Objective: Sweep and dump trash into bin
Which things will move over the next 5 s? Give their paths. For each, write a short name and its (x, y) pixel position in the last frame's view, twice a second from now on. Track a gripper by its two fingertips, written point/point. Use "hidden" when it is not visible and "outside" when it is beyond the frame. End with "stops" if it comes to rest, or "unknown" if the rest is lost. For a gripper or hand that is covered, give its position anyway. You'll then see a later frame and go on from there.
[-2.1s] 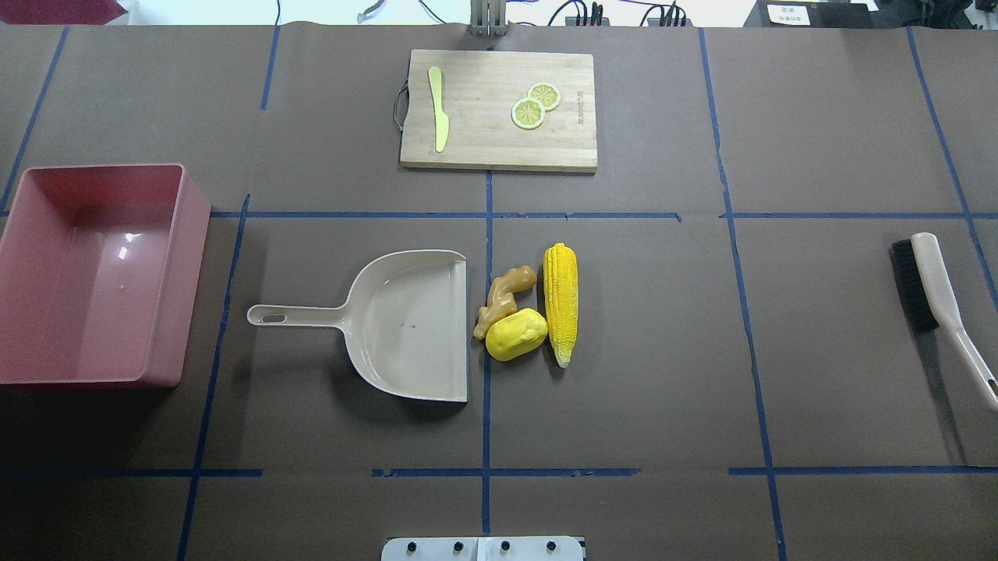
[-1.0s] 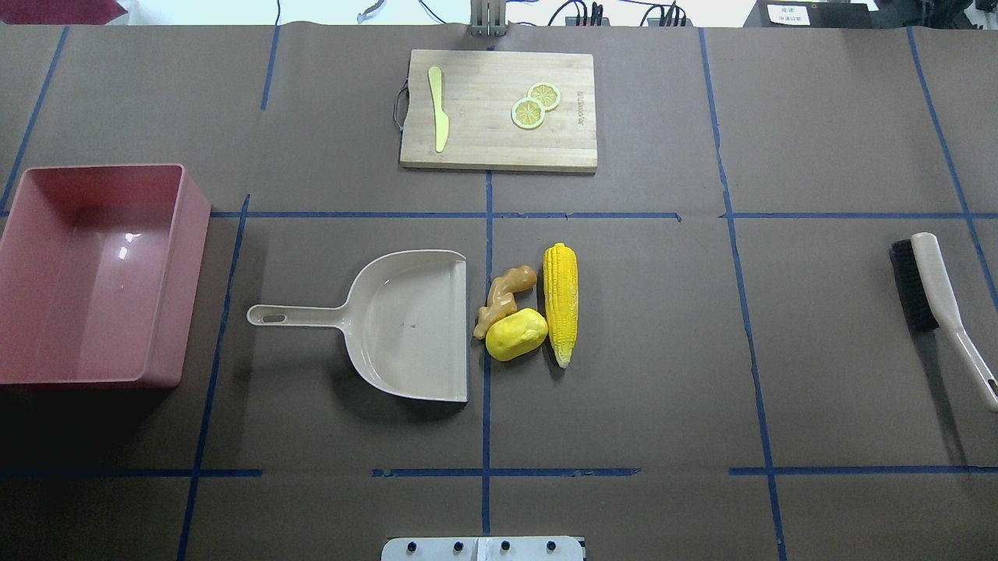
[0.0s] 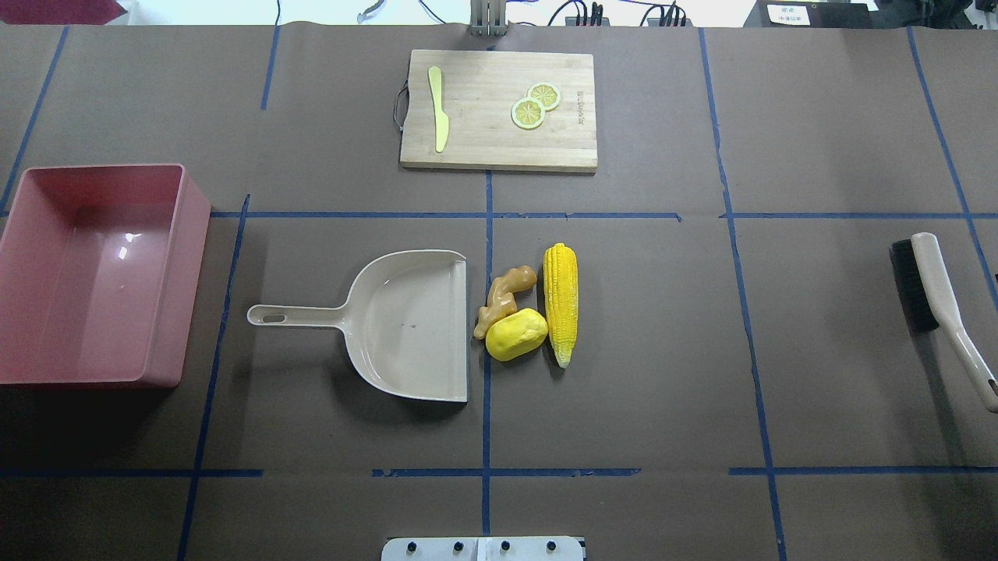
white brush with black bristles: (942, 309) (942, 309) (942, 309) (940, 308) (935, 308) (931, 307) (905, 298) (879, 289) (870, 288) stops
robot's left gripper: outside outside outside outside outside outside outside (47, 142)/(71, 193) (195, 183)/(203, 240) (287, 249)/(290, 309) (319, 281)/(320, 341)
robot's right gripper: (984, 284)/outside (930, 328)/(987, 325) (905, 352)/(959, 349) (904, 360)/(942, 355) (915, 358)/(930, 357) (903, 350)/(918, 349) (867, 337)/(882, 334) (857, 334)/(872, 332) stops

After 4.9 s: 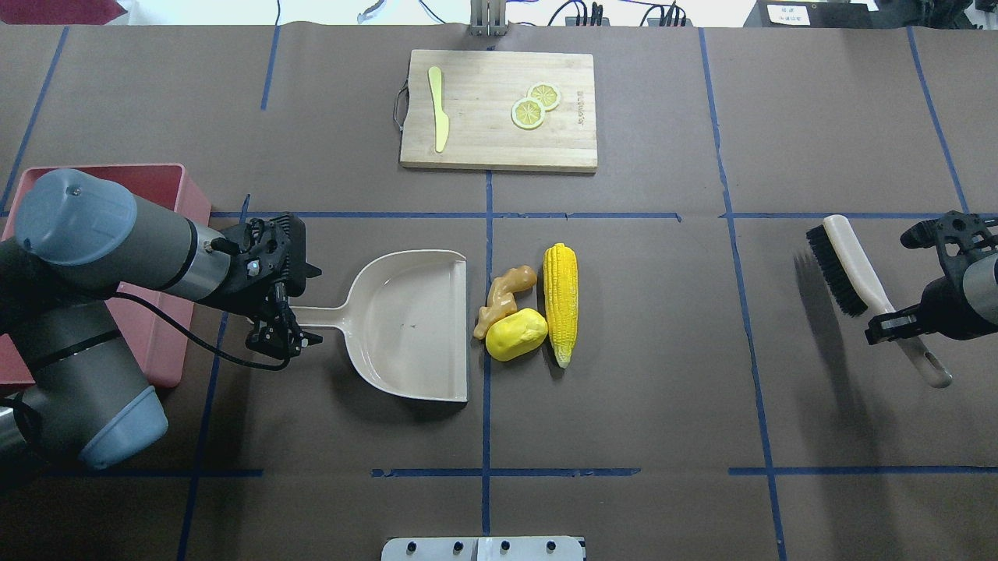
beige dustpan: (390, 324) (390, 324) (391, 323) (392, 322) (394, 320) (387, 314) (377, 306) (384, 308) (390, 307) stops
white brush with black bristles: (867, 290) (867, 290) (867, 290) (867, 291) (867, 291) (867, 291) (866, 292) (860, 295) (826, 304) (770, 317) (720, 325)
robot's left gripper: (315, 277)/(316, 337) (322, 285)/(322, 343) (323, 300)/(322, 357) (326, 307)/(325, 355) (337, 322)/(337, 342) (330, 304)/(330, 323) (314, 301)/(312, 321) (321, 303)/(319, 323) (331, 299)/(330, 319) (335, 298)/(334, 317) (339, 296)/(338, 316)
robot's right gripper: (853, 338)/(868, 335) (853, 338)/(868, 336) (853, 339)/(868, 336) (853, 339)/(868, 336) (853, 339)/(868, 337) (854, 339)/(869, 337) (854, 339)/(868, 337) (850, 341)/(865, 338) (820, 352)/(835, 350) (747, 365)/(762, 364) (687, 381)/(702, 381)

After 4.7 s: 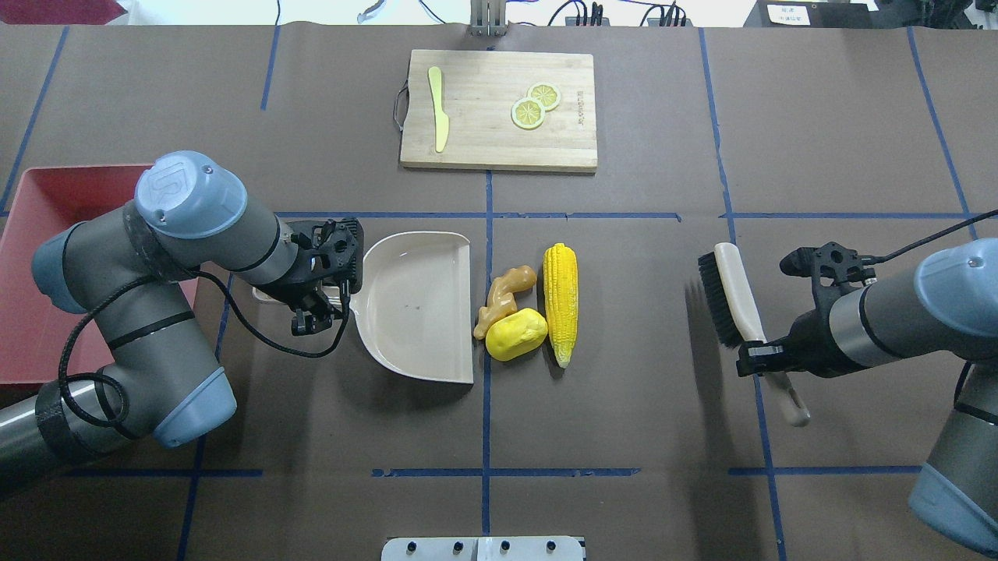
white brush with black bristles: (747, 323) (699, 328) (652, 333) (604, 338) (579, 335) (552, 339) (531, 347) (512, 354) (495, 359) (483, 356) (465, 349)
yellow corn cob: (561, 302) (561, 302) (561, 302) (561, 302) (542, 299) (512, 296) (490, 293) (473, 289) (457, 285) (445, 282) (427, 270)
lumpy yellow lemon: (516, 335) (516, 335) (516, 335) (516, 335) (504, 346) (494, 362) (478, 362) (458, 357) (441, 351) (432, 347) (423, 341)
tan ginger root: (504, 299) (504, 299) (504, 299) (504, 299) (495, 295) (473, 295) (453, 294) (437, 291) (421, 287) (405, 280) (391, 266)
robot's right gripper: (719, 371)/(734, 371) (661, 392)/(677, 392) (606, 391)/(622, 392) (585, 383)/(600, 383) (558, 376)/(573, 376) (532, 380)/(548, 380) (512, 394)/(528, 393) (496, 403)/(512, 403) (475, 401)/(491, 401) (456, 393)/(473, 393) (447, 391)/(464, 390)

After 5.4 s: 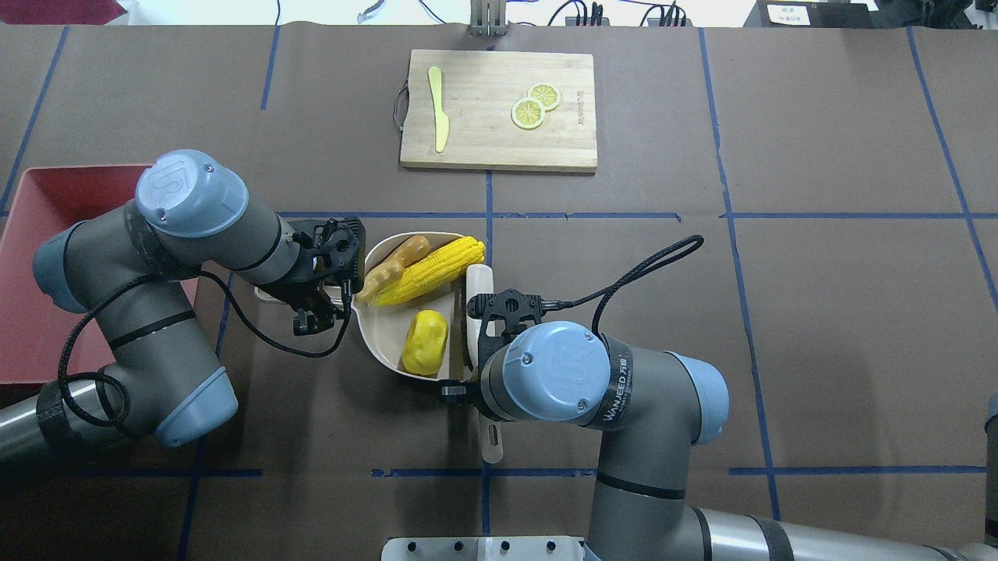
beige dustpan: (398, 304) (398, 304) (399, 302) (404, 296) (414, 276) (411, 240) (340, 189) (245, 141) (160, 112) (91, 105) (32, 123)
white brush with black bristles: (482, 354) (497, 357) (514, 356) (552, 344) (578, 333) (613, 327) (628, 322) stops
yellow corn cob: (430, 271) (436, 281) (438, 283) (443, 275) (452, 250) (452, 212) (379, 163) (284, 114) (198, 84) (129, 82) (56, 100)
lumpy yellow lemon: (424, 343) (424, 343) (426, 341) (432, 334) (446, 312) (450, 277) (381, 225) (290, 174) (209, 143) (142, 138) (63, 163)
tan ginger root: (391, 268) (395, 274) (398, 274) (401, 268) (407, 250) (404, 215) (334, 169) (238, 124) (151, 98) (84, 95) (30, 104)
robot's left gripper: (339, 297)/(338, 316) (339, 296)/(338, 316) (339, 295)/(339, 315) (343, 291)/(342, 311) (353, 280)/(354, 300) (348, 252)/(352, 272) (281, 211)/(285, 231) (180, 167)/(186, 186) (80, 141)/(88, 160) outside outside
robot's right gripper: (464, 395)/(481, 394) (482, 398)/(499, 398) (503, 398)/(520, 397) (541, 391)/(559, 389) (566, 379)/(584, 377) (599, 373)/(616, 371) (615, 367)/(632, 366) stops

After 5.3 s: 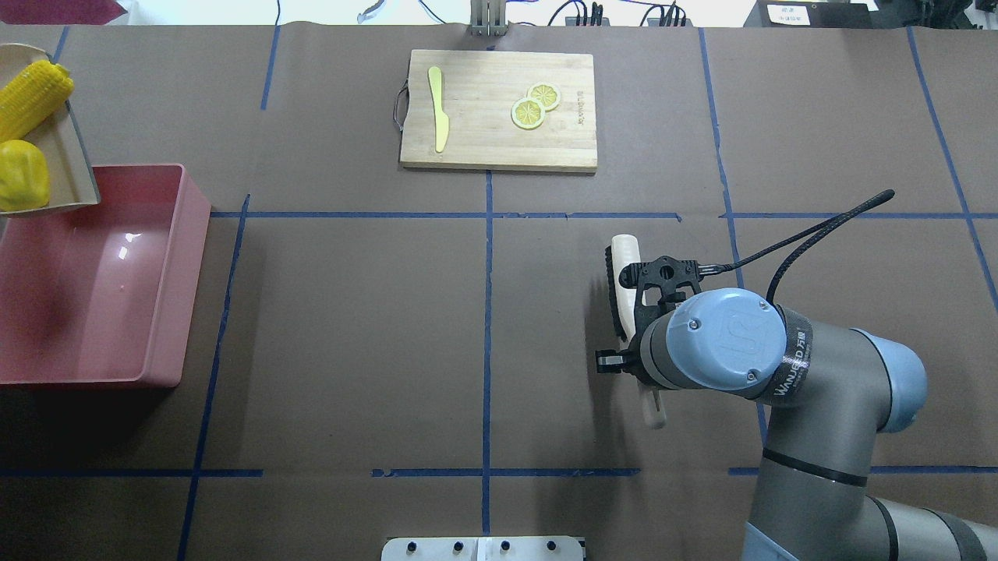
beige dustpan: (0, 132) (0, 169) (0, 193) (0, 196) (0, 193) (0, 188) (53, 155) (110, 127) (225, 187) (312, 264) (370, 321)
yellow corn cob: (16, 111) (34, 167) (102, 236) (147, 212) stops
lumpy yellow lemon: (20, 176) (22, 222) (63, 264) (138, 296) stops
tan ginger root: (0, 109) (5, 147) (36, 207) (128, 262) stops
robot's left gripper: outside outside outside outside outside outside outside (39, 140)/(38, 161) (157, 194)/(155, 215) (247, 256)/(244, 277) (305, 309)/(303, 330)

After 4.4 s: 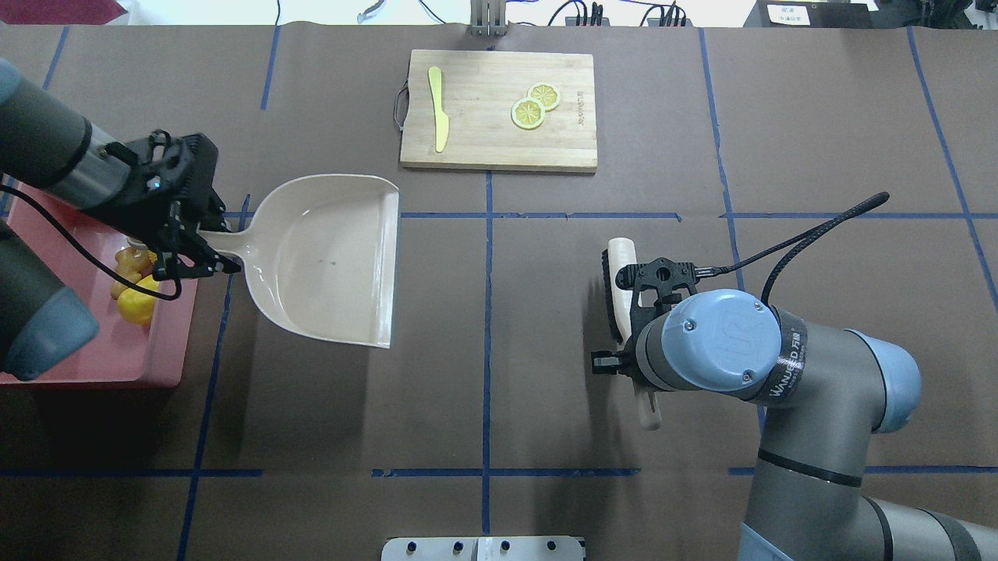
beige dustpan: (306, 257) (363, 315) (387, 328) (402, 333) stops
white brush with black bristles: (627, 323) (627, 323) (627, 323) (627, 323) (627, 323) (627, 323) (627, 322) (625, 321) (623, 318) (631, 309) (709, 288)
robot's left gripper: (238, 249)/(234, 270) (300, 305)/(298, 325) (339, 326)/(338, 346) (352, 316)/(351, 351) (345, 291)/(344, 349) (293, 256)/(302, 316) (181, 179)/(210, 233) (1, 136)/(53, 178) outside outside outside
robot's right gripper: (615, 366)/(632, 365) (614, 366)/(631, 365) (614, 365)/(631, 365) (613, 365)/(630, 365) (613, 365)/(630, 365) (613, 365)/(630, 365) (613, 365)/(630, 365) (612, 365)/(629, 364) (609, 363)/(626, 362) (611, 355)/(628, 354) (655, 331)/(672, 330)

